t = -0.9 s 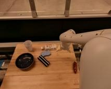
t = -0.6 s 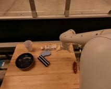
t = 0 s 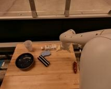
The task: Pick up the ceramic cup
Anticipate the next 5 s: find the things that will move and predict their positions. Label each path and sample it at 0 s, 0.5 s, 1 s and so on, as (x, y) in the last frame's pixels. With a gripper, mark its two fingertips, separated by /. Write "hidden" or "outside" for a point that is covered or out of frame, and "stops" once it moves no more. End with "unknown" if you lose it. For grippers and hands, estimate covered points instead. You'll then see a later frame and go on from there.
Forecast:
robot's right gripper: (58, 51)/(69, 52) (58, 51)/(69, 52) (57, 51)/(69, 51) (51, 48)/(63, 46) (41, 45)/(52, 42) (34, 44)/(44, 40) (35, 44)/(46, 41) (36, 43)/(47, 43) (31, 41)/(42, 40) (29, 41)/(39, 39) (28, 44)/(37, 41)

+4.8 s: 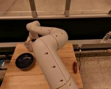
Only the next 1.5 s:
translucent white cup: (29, 46) (29, 44) (29, 43) (29, 42)
robot's right gripper: (28, 43)/(38, 40) (27, 45)/(35, 43) (30, 47)/(32, 46) (33, 42)/(33, 42)

